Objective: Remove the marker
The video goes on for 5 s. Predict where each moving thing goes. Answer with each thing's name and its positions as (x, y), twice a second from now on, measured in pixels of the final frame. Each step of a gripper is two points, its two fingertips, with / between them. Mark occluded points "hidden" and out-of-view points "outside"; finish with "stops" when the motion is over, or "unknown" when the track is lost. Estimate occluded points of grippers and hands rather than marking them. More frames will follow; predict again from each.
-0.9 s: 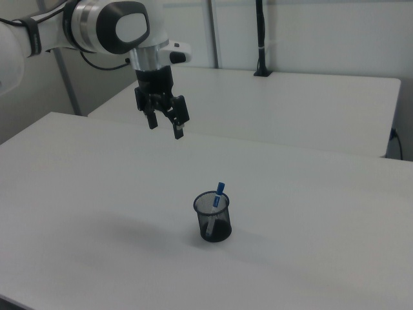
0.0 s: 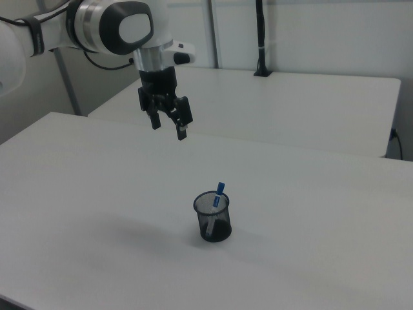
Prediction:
gripper: (183, 138)/(159, 128) (187, 141)/(162, 129) (194, 144)/(169, 132) (209, 150)/(182, 137) (226, 169)/(199, 156) (233, 181)/(207, 170) (233, 186)/(210, 177) (229, 193)/(210, 185) (228, 191)/(216, 187) (225, 190)/(219, 188) (226, 189)/(220, 187)

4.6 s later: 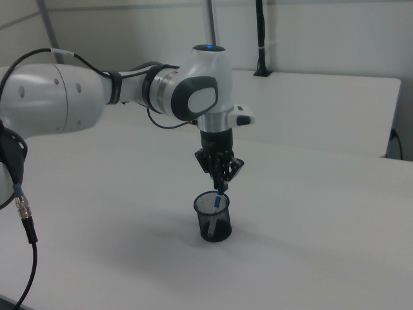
blue and white marker: (216, 210) (216, 202) (216, 195) (208, 183) (192, 180) (168, 192) (144, 205) (135, 217) (137, 223) stops
gripper: (225, 190)/(219, 188) (226, 188)/(220, 186) (226, 175)/(220, 173) (222, 164)/(216, 162) (201, 149)/(195, 146) (162, 161)/(156, 159) (149, 183)/(143, 181) (145, 195)/(139, 194) (151, 198)/(134, 193) (165, 166)/(140, 158) (174, 144)/(148, 134)

